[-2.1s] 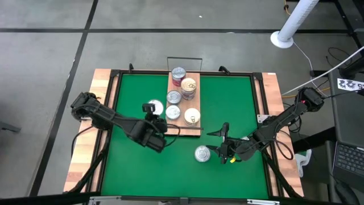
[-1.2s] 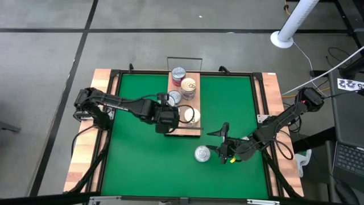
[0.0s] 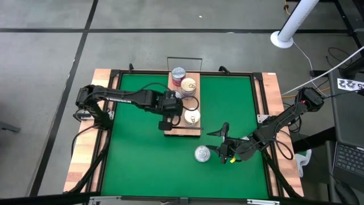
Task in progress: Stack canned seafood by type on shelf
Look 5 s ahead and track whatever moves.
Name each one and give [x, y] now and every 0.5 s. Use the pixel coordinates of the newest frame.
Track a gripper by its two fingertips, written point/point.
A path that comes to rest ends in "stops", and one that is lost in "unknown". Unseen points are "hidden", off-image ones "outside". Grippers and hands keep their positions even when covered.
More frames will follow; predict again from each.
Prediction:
robot's left gripper: [175, 112]/[175, 112] [175, 115]/[175, 115] [174, 116]/[174, 116] [174, 116]/[174, 116] [174, 113]/[174, 116] [178, 111]/[178, 114] [183, 109]/[183, 112] [185, 121]/[184, 125] [186, 135]/[185, 139] [188, 139]/[186, 143] [188, 140]/[187, 144]
robot's right gripper: [206, 146]/[207, 134] [207, 146]/[207, 134] [207, 146]/[207, 134] [207, 146]/[207, 134] [207, 146]/[207, 134] [207, 146]/[207, 134] [207, 151]/[206, 139] [212, 165]/[207, 153] [212, 166]/[206, 156] [212, 164]/[207, 155] [213, 162]/[208, 155]

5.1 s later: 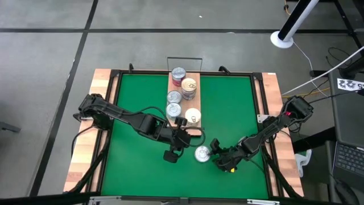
blue-labelled can: [202, 154] [203, 154] [204, 151] [204, 152] [202, 153] [199, 150] [196, 150] [194, 151] stops
robot's left gripper: [188, 140]/[187, 144] [191, 144]/[189, 148] [191, 145]/[189, 149] [193, 148]/[192, 152] [195, 148]/[193, 156] [195, 153]/[190, 161] [195, 151]/[191, 160] [194, 149]/[190, 157] [193, 152]/[191, 156] [191, 151]/[189, 156] [193, 144]/[191, 150]
robot's right gripper: [212, 161]/[208, 155] [211, 158]/[209, 156] [209, 158]/[209, 158] [208, 159]/[208, 159] [204, 159]/[204, 159] [200, 153]/[200, 153] [197, 155]/[197, 155] [194, 155]/[194, 155] [193, 155]/[193, 155] [197, 160]/[196, 155] [209, 152]/[208, 146]

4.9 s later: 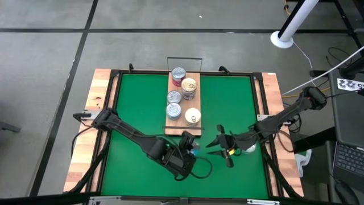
blue-labelled can: [192, 149] hidden hidden hidden [174, 100] [175, 101] [173, 101] [170, 102] [167, 101] [168, 103] [172, 107]
robot's left gripper: [193, 147]/[190, 153] [182, 118]/[181, 124] [180, 99]/[180, 105] [179, 96]/[178, 102] [157, 97]/[156, 103] [172, 101]/[171, 106] [174, 105]/[173, 110] [171, 102]/[170, 107] [166, 100]/[165, 105] [170, 103]/[169, 107] [172, 108]/[170, 112]
robot's right gripper: [207, 154]/[206, 148] [213, 151]/[211, 145] [214, 151]/[213, 145] [214, 151]/[213, 145] [214, 150]/[212, 144] [213, 149]/[212, 143] [213, 149]/[212, 143] stops

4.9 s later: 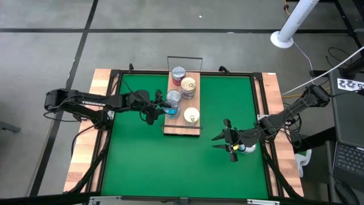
robot's left gripper: [171, 108]/[169, 112] [173, 107]/[170, 113] [173, 105]/[170, 112] [171, 106]/[169, 113] [166, 101]/[165, 109] [159, 96]/[159, 105] [163, 116]/[161, 126] [172, 131]/[170, 141] [175, 132]/[172, 142] stops
robot's right gripper: [212, 146]/[212, 141] [212, 146]/[212, 141] [212, 146]/[212, 141] [213, 146]/[212, 141] [212, 146]/[212, 141] [212, 146]/[212, 141] [213, 148]/[212, 139] [230, 162]/[227, 153] [247, 164]/[246, 157] [250, 161]/[250, 154] [249, 156]/[249, 151]

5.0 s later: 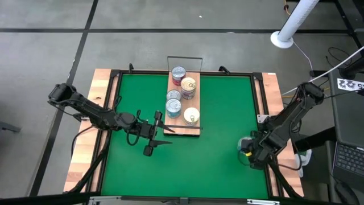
blue-labelled can: [246, 145] [246, 145] [246, 145] [244, 143] [242, 141] [240, 139] [236, 138] [230, 136] [226, 133] stops
robot's left gripper: [175, 133]/[172, 143] [175, 133]/[172, 143] [175, 133]/[172, 143] [175, 133]/[173, 143] [175, 134]/[173, 143] [175, 134]/[173, 143] [175, 133]/[173, 143] [175, 133]/[173, 143] [175, 133]/[173, 143] [179, 133]/[176, 144] [206, 143]/[203, 152]
robot's right gripper: [249, 156]/[249, 151] [248, 155]/[248, 150] [247, 154]/[247, 149] [244, 151]/[244, 146] [243, 145]/[243, 145] [239, 146]/[239, 146] [236, 144]/[236, 144] [230, 141]/[230, 141] [226, 138]/[226, 138] stops

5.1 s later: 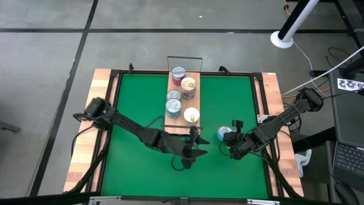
blue-labelled can: [225, 133] [224, 135] [222, 137] [220, 137] [218, 140] [217, 141] [216, 142] [216, 143] [216, 148] [218, 142] [196, 113]
robot's left gripper: [209, 144]/[207, 152] [218, 148]/[215, 154] [219, 143]/[216, 148] [220, 144]/[217, 149] [218, 144]/[216, 149] [218, 144]/[216, 149] [218, 143]/[216, 148] [217, 144]/[216, 148] [217, 150]/[215, 153] [219, 146]/[218, 150] [199, 114]/[199, 119]
robot's right gripper: [226, 139]/[226, 139] [225, 140]/[225, 140] [223, 142]/[223, 142] [221, 143]/[221, 143] [221, 144]/[221, 144] [220, 146]/[220, 146] [219, 148]/[219, 148] [218, 148]/[218, 148] [221, 153]/[221, 148] [230, 145]/[230, 139] [231, 144]/[230, 138]

